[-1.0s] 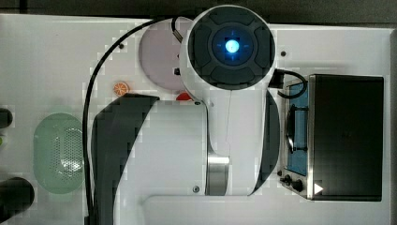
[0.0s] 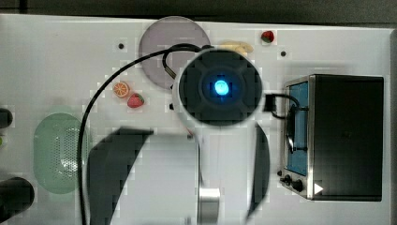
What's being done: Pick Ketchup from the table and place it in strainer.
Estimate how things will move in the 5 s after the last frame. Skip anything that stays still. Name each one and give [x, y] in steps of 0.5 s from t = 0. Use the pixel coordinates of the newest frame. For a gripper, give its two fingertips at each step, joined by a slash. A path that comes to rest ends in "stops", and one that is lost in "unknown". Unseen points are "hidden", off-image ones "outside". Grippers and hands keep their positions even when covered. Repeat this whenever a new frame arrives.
red ketchup bottle: [190, 116] hidden hidden [190, 116] [191, 114] [193, 115] [194, 115] hidden hidden [82, 130] [66, 136]
gripper: [219, 127]/[188, 98] [214, 123]/[184, 111] [208, 109]/[179, 107] [205, 114]/[178, 117] [203, 122]/[178, 126] [204, 124]/[181, 128] [200, 122]/[182, 125] [202, 124]/[182, 128] [178, 118]/[152, 121] [113, 139]/[87, 139] [60, 154]/[36, 152]

